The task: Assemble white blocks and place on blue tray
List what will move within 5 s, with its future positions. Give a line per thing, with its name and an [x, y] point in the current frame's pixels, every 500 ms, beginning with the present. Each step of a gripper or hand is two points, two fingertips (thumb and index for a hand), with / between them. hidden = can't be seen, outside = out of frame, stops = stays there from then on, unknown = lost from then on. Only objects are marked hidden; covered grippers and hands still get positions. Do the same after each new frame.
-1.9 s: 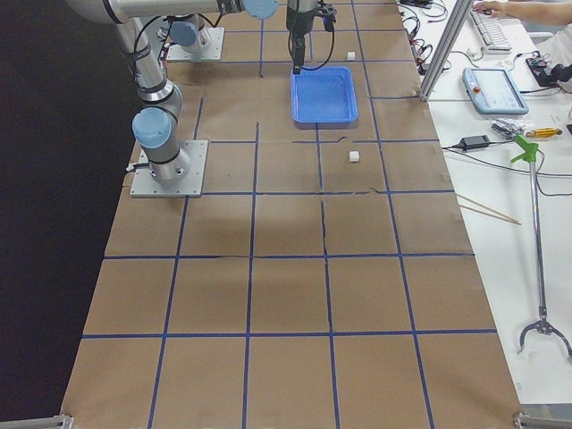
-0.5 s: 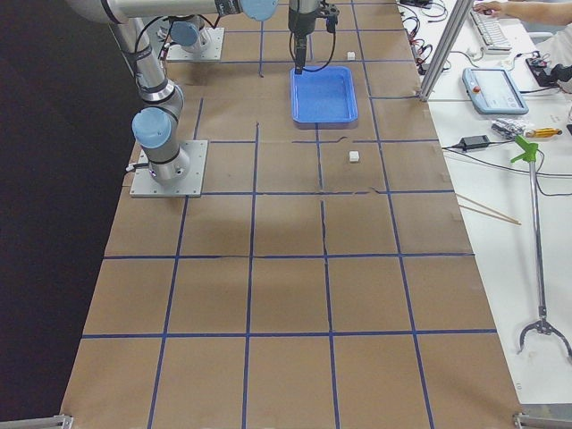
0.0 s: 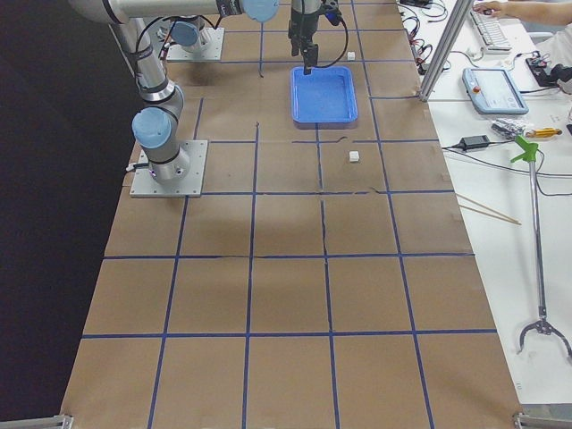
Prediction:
white block: [351, 55] [351, 55] [351, 55] [351, 55] [351, 55] [345, 59] [339, 62] [333, 65] [326, 76] [319, 87] hidden
right gripper: [307, 74]/[295, 56] [330, 85]/[304, 76] [344, 101]/[316, 96] [354, 120]/[329, 116] [364, 139]/[343, 137] [364, 146]/[344, 144] [364, 153]/[344, 151] [364, 160]/[345, 158] [362, 159]/[347, 158] [361, 159]/[349, 157] [355, 151]/[344, 151]
left gripper: outside outside outside outside [339, 58]/[357, 58] [335, 60]/[351, 60] [331, 63]/[345, 63] [327, 65]/[338, 65] [321, 76]/[332, 76] [314, 87]/[325, 87] [308, 80]/[322, 79]

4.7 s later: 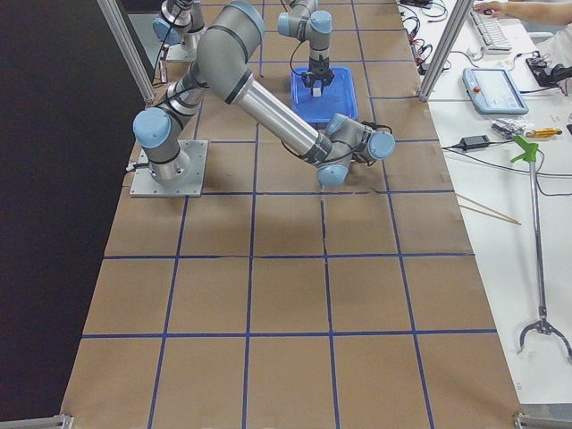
white block: hidden hidden hidden [330, 126] [325, 105] [321, 99] [319, 95] stops
right gripper: [360, 158]/[349, 157] [351, 147]/[340, 146] [342, 135]/[331, 134] [335, 127]/[324, 126] [330, 106]/[320, 105] [327, 100]/[316, 99] [324, 96]/[314, 96] stops
left gripper: [311, 92]/[323, 92] [305, 71]/[321, 70] [300, 50]/[320, 49] [296, 36]/[319, 34] [287, 11]/[310, 8] outside outside outside outside outside outside
human hand: [485, 13]/[473, 9] [491, 12]/[480, 9] [496, 11]/[488, 9] [500, 11]/[493, 9] [506, 11]/[501, 10] [523, 9]/[517, 5] [529, 8]/[524, 3] [529, 8]/[524, 3] [525, 15]/[519, 12] [522, 23]/[514, 22] [518, 31]/[509, 32]

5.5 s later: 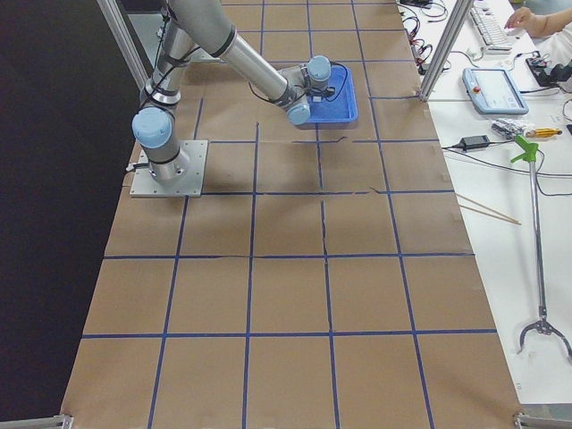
white keyboard: [491, 31] [491, 31] [491, 31] [491, 31] [491, 31] [491, 30] [491, 28] [491, 26] [490, 22] [486, 20] [474, 22]
right gripper: [323, 95]/[312, 94] [327, 96]/[310, 94] [330, 97]/[311, 91] [334, 97]/[315, 87] [333, 91]/[318, 75] [320, 74]/[312, 55] [314, 75]/[309, 57] [308, 77]/[306, 60] stops
human hand: [516, 27]/[505, 28] [508, 10]/[498, 10] [501, 6]/[491, 5] [494, 9]/[485, 6] [493, 11]/[484, 8] [497, 12]/[488, 9] [500, 13]/[490, 8] [503, 14]/[492, 7] [507, 13]/[499, 5] [507, 13]/[501, 5] [496, 17]/[491, 9]

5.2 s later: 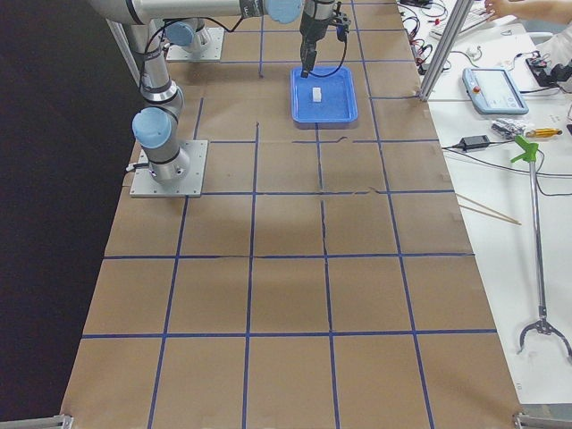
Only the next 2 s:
white keyboard: [468, 23] [463, 26] [460, 29] [462, 32] [465, 35]

